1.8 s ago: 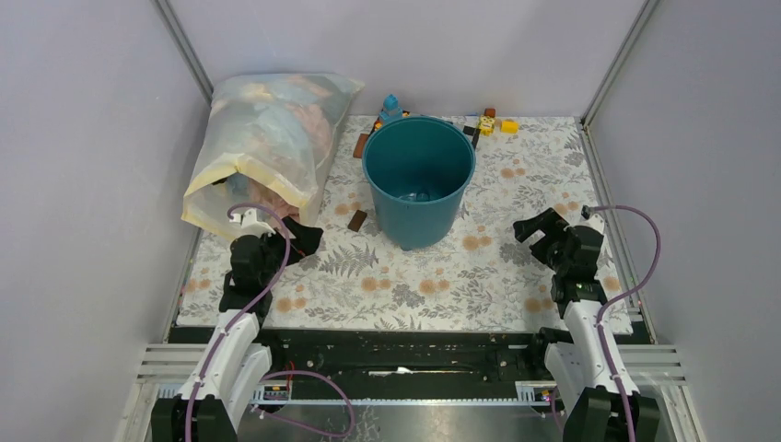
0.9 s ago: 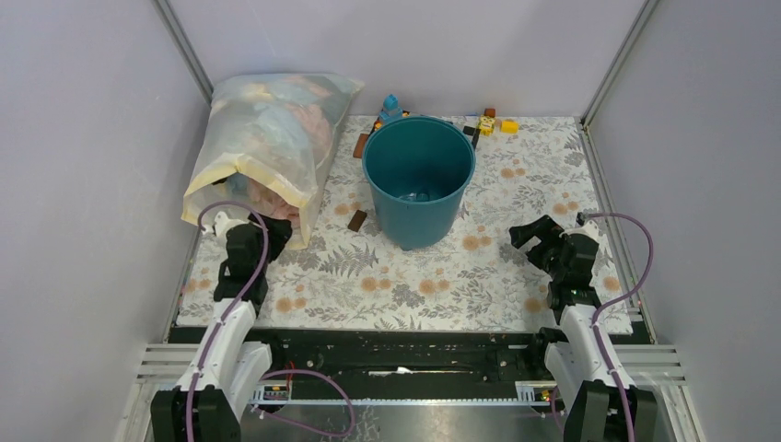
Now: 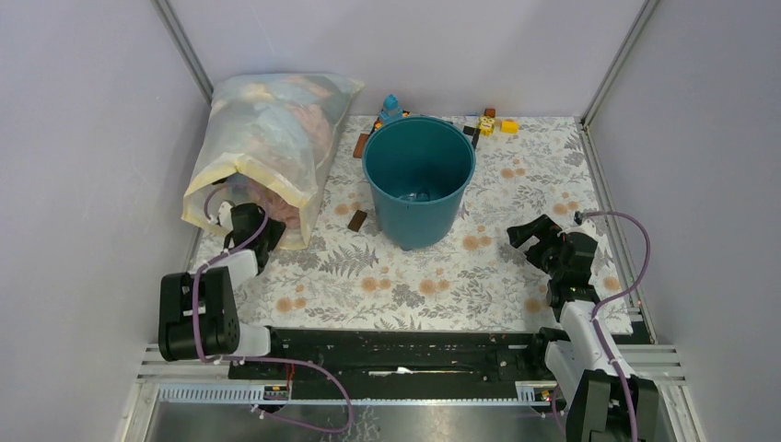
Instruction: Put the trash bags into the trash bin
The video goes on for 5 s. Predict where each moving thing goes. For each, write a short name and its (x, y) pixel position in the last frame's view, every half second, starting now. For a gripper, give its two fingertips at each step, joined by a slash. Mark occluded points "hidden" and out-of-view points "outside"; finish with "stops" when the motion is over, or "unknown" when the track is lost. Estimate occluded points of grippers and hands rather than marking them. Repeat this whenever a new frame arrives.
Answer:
pink plastic trash bag: (276, 210) (274, 217) (280, 222) (321, 235) (400, 268) (440, 275) (423, 256) (394, 246) (388, 248) (389, 252) (390, 256)
teal trash bin: (419, 179) (419, 179) (419, 179) (419, 179) (419, 179) (427, 173) (420, 167) (403, 162) (378, 155) stops
robot's left gripper: (277, 231)/(281, 223) (263, 209)/(263, 209) (271, 206)/(271, 206) (326, 210)/(326, 210) (404, 254)/(404, 254) (454, 256)/(454, 256) (411, 212)/(411, 212) (384, 211)/(384, 211) (388, 230)/(388, 230) (402, 242)/(402, 242) (399, 238)/(399, 238)
robot's right gripper: (510, 229)/(531, 245) (510, 229)/(530, 246) (510, 229)/(531, 246) (481, 225)/(501, 227) (454, 238)/(475, 234) (464, 231)/(488, 229) (471, 232)/(497, 236) (461, 208)/(476, 216) (417, 192)/(432, 199) (427, 233)/(442, 231) (403, 280)/(419, 271)

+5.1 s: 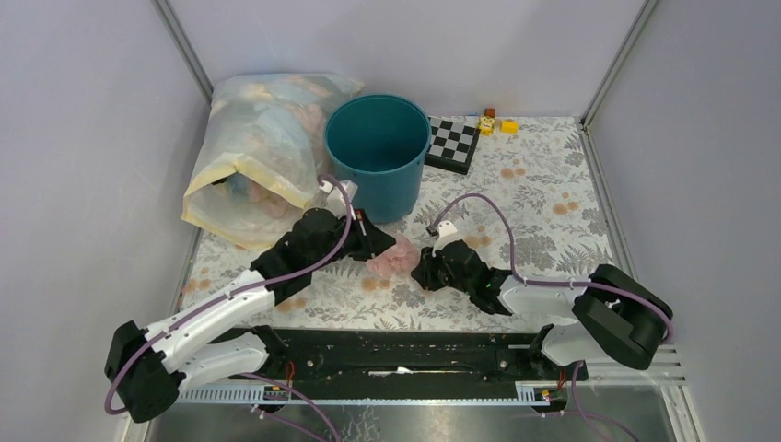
pink plastic trash bag: (392, 255) (412, 238) (384, 253) (387, 255) (383, 254) (410, 243) (420, 260) (417, 263) (419, 258) stops
robot's left gripper: (394, 239)/(394, 239) (320, 224)/(320, 224) (290, 240)/(290, 240) (314, 245)/(314, 245) (309, 243)/(309, 243) (289, 238)/(289, 238) (329, 242)/(329, 242) (325, 240)/(325, 240) (324, 245)/(324, 245) (320, 254)/(320, 254) (315, 247)/(315, 247)
robot's right gripper: (412, 272)/(417, 271) (477, 250)/(477, 250) (525, 257)/(525, 257) (449, 260)/(476, 259) (449, 256)/(449, 256) (516, 245)/(516, 245) (472, 228)/(492, 230) (429, 295)/(447, 284) (425, 302)/(440, 293) (421, 271)/(421, 271) (484, 233)/(484, 233)

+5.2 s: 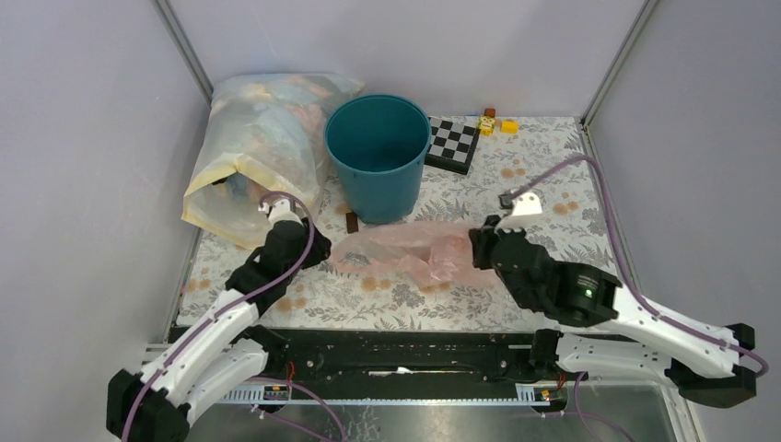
pink plastic trash bag: (421, 253) (413, 256) (412, 258) (419, 253) (432, 242) (440, 238) (435, 237) (419, 244) (416, 250) (420, 251) (414, 249)
robot's left gripper: (316, 245)/(329, 240) (346, 240)/(361, 241) (388, 268)/(400, 276) (378, 254)/(400, 259) (371, 243)/(395, 242) (368, 243)/(393, 243) (368, 250)/(392, 251) (379, 217)/(407, 223) (394, 213)/(414, 214) (339, 199)/(339, 199) (355, 201)/(355, 201)
robot's right gripper: (470, 230)/(471, 230) (401, 234)/(401, 234) (375, 236)/(388, 234) (421, 237)/(459, 235) (484, 246)/(521, 255) (500, 234)/(529, 253) (489, 245)/(491, 247) (472, 222)/(472, 222) (468, 233)/(468, 233) (508, 235)/(508, 235) (500, 227)/(525, 236)

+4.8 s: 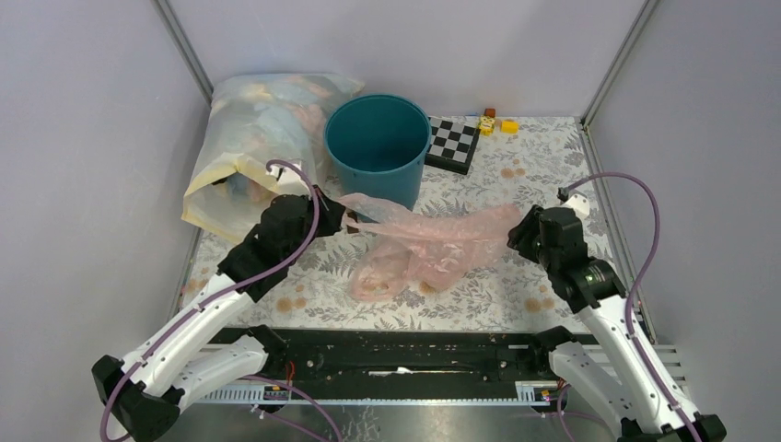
pink plastic trash bag: (426, 247) (391, 253) (389, 255) (388, 256) (390, 251) (416, 228) (435, 231) (424, 227) (422, 229) (432, 224) (433, 222)
robot's left gripper: (343, 205)/(343, 205) (363, 204)/(363, 204) (360, 218)/(360, 218) (360, 219)/(360, 219) (359, 222)/(359, 222) (324, 205)/(324, 205) (335, 209)/(335, 209) (329, 204)/(347, 199) (319, 215)/(348, 210) (342, 241)/(358, 240) (386, 276)/(405, 287)
robot's right gripper: (510, 232)/(525, 238) (492, 222)/(520, 230) (464, 242)/(484, 246) (454, 234)/(474, 239) (465, 238)/(465, 238) (518, 214)/(518, 214) (531, 207)/(531, 207) (496, 185)/(522, 193) (484, 207)/(511, 214) (468, 245)/(484, 253) (457, 240)/(471, 248)

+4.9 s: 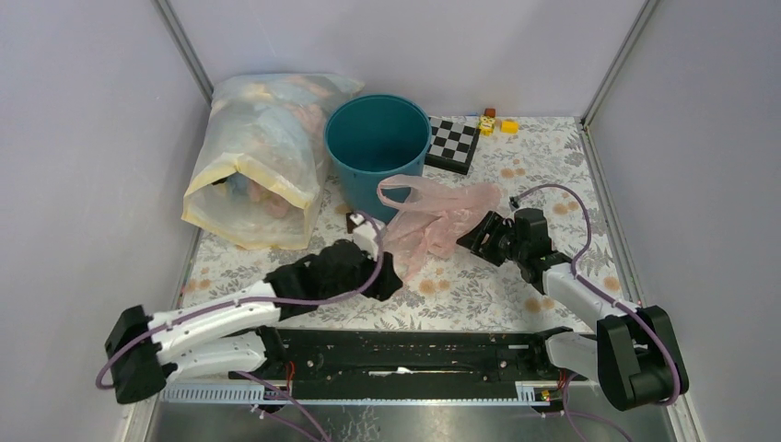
pink plastic trash bag: (433, 222) (434, 220) (439, 215) (451, 210) (453, 219) (449, 222) (441, 222) (447, 237) stops
robot's left gripper: (384, 273)/(402, 282) (395, 277)/(417, 294) (398, 273)/(400, 274) (427, 251)/(427, 251) (418, 248)/(418, 248) (418, 251)/(418, 251) (387, 234)/(387, 234) (357, 243)/(357, 243) (362, 268)/(385, 270) (372, 274)/(402, 283) (364, 267)/(385, 269)
robot's right gripper: (457, 241)/(471, 249) (459, 236)/(473, 244) (464, 236)/(478, 243) (468, 246)/(483, 253) (470, 252)/(485, 260) (456, 260)/(471, 267) (479, 256)/(479, 256) (516, 260)/(516, 260) (499, 237)/(529, 253) (493, 235)/(524, 249) (492, 232)/(523, 246)

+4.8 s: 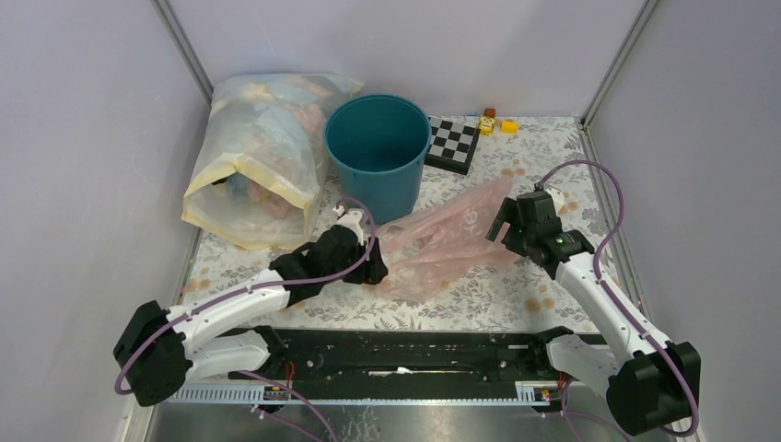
pink plastic trash bag: (448, 242) (447, 241) (445, 240) (443, 239) (440, 243) (439, 246) (440, 246) (453, 231) (470, 185) (439, 122) (379, 101)
robot's left gripper: (365, 268)/(386, 271) (369, 281)/(389, 283) (383, 286)/(383, 286) (378, 259)/(378, 259) (380, 246)/(380, 246) (366, 266)/(366, 266) (367, 268)/(367, 268) (378, 273)/(378, 273) (400, 250)/(400, 250) (351, 134)/(351, 134) (293, 100)/(293, 100)
robot's right gripper: (492, 232)/(522, 246) (493, 233)/(523, 247) (502, 249)/(503, 250) (503, 221)/(503, 221) (492, 216)/(523, 226) (478, 243)/(508, 255) (483, 235)/(489, 238) (492, 214)/(492, 214) (517, 175)/(517, 175) (497, 80)/(497, 80) (416, 64)/(416, 64)

